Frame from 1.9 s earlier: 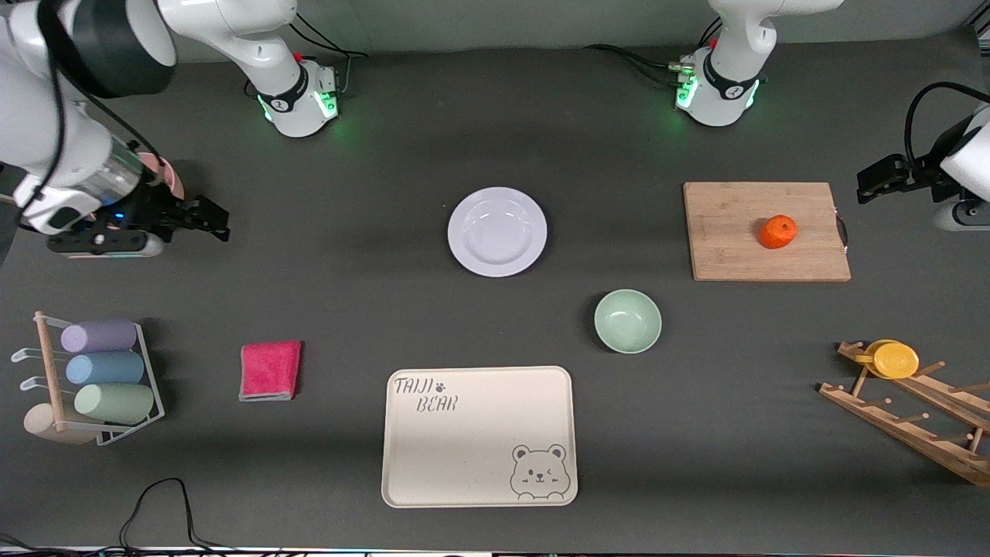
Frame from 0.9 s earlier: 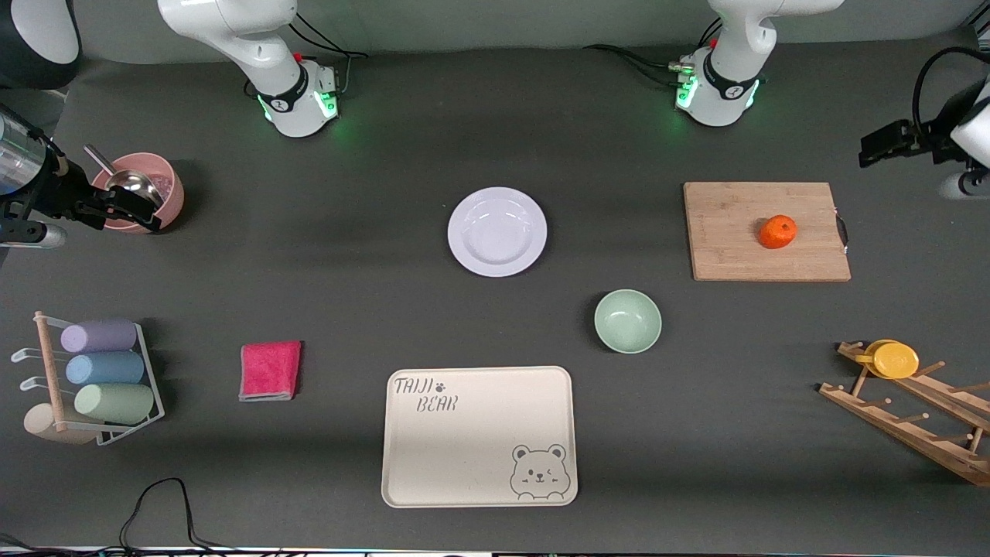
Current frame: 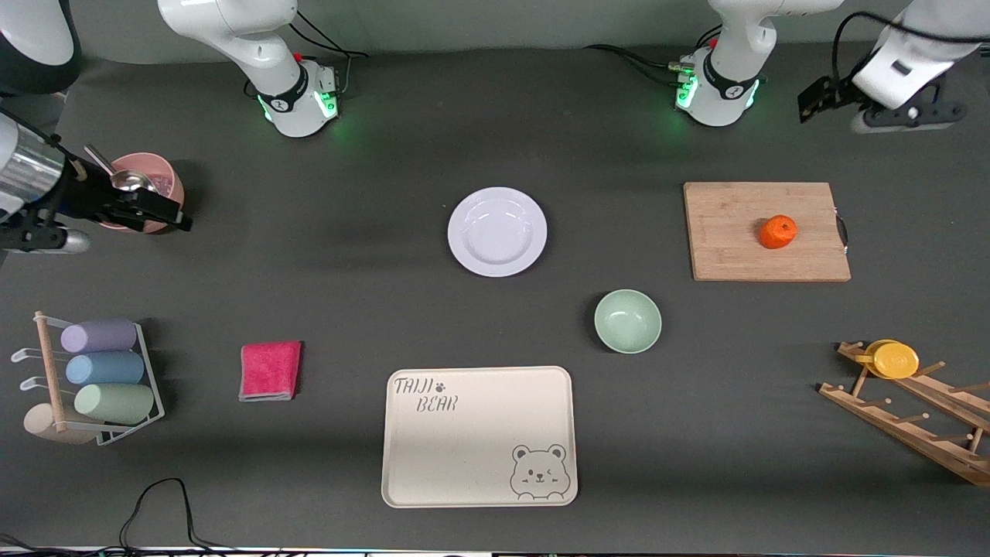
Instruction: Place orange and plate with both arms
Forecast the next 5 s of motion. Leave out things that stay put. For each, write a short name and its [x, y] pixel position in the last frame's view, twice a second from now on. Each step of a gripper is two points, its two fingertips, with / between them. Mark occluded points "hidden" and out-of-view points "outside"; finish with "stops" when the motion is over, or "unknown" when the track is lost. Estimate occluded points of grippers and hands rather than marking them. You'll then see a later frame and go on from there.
orange: [778, 232] [778, 232] [778, 232] [778, 232] [782, 232] [791, 206] [802, 174] [813, 141] [680, 161] [562, 191] [514, 216]
robot's left gripper: [804, 120]/[859, 116] [773, 188]/[820, 184] [770, 217]/[813, 212] [770, 230]/[811, 223] [771, 233]/[804, 226] [776, 234]/[803, 228] [813, 196]/[849, 190] [826, 132]/[869, 126] [665, 161]/[702, 147] [538, 192]/[567, 176] [499, 216]/[523, 200]
robot's right gripper: [147, 226]/[190, 226] [314, 266]/[340, 258] [401, 290]/[413, 278] [424, 273]/[434, 261] [434, 265]/[446, 252] stops

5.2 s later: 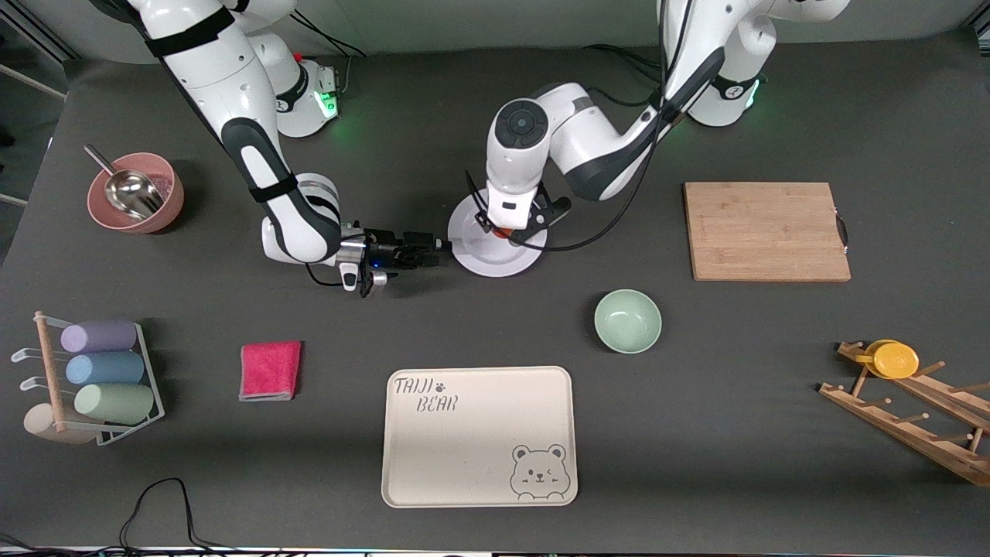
orange: [504, 226] [498, 229] [504, 231] [509, 229] [513, 227] [517, 226] [519, 229] [515, 257] [491, 330] [480, 378] [480, 401]
white round plate: [497, 232] [497, 232] [497, 232] [499, 230] [502, 229] [505, 227] [506, 230] [501, 256] [475, 329] [462, 377] [465, 399]
robot's left gripper: [494, 228]/[518, 211] [485, 229]/[507, 213] [482, 235]/[513, 212] [531, 246]/[568, 222] [642, 243]/[691, 224] [733, 214]/[790, 204] [800, 188]/[860, 183] [830, 189]/[892, 183] [833, 194]/[894, 187] [855, 202]/[919, 194] [844, 196]/[908, 189]
robot's right gripper: [440, 260]/[451, 248] [441, 261]/[452, 247] [450, 258]/[461, 243] [460, 253]/[471, 236] [465, 251]/[473, 237] [471, 246]/[474, 240] [475, 244]/[475, 243] [469, 262]/[469, 261] [406, 339]/[406, 338] [426, 418]/[426, 418] [425, 443]/[427, 442]

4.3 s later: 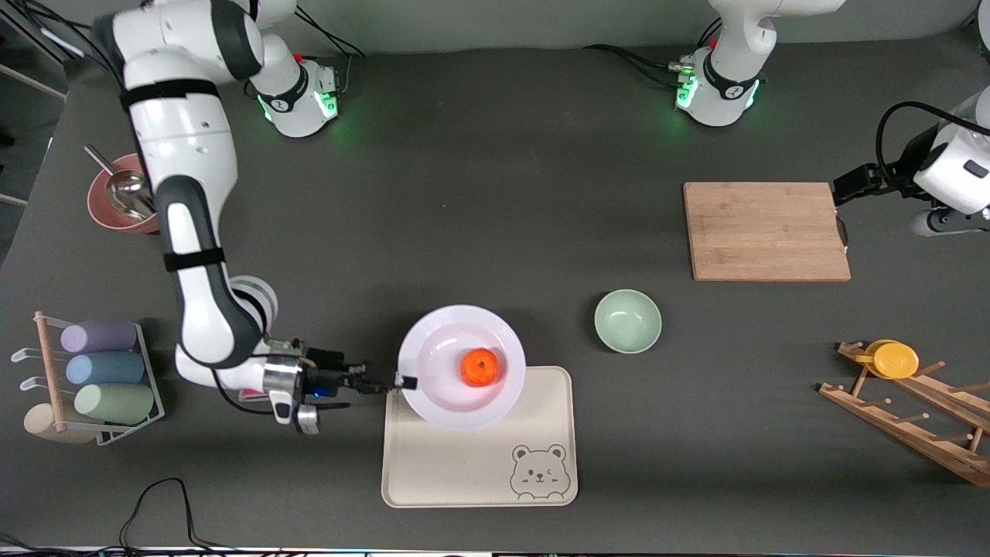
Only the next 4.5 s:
orange: [480, 367] [480, 390] [481, 413] [481, 436] stops
white round plate: [461, 367] [463, 388] [466, 410] [469, 431] stops
robot's left gripper: [840, 199]/[902, 192] [859, 196]/[925, 188] [829, 209]/[891, 202] [822, 213]/[883, 206] [821, 213]/[881, 207] [821, 214]/[882, 207] [823, 214]/[883, 207] [819, 215]/[879, 209] [824, 234]/[887, 229] [827, 198]/[892, 194]
robot's right gripper: [416, 385]/[416, 385] [429, 434]/[429, 434] [418, 445]/[426, 439] [324, 439]/[355, 421] [183, 343]/[227, 336] [170, 196]/[220, 196] [147, 168]/[199, 170] [146, 173]/[197, 176] stops

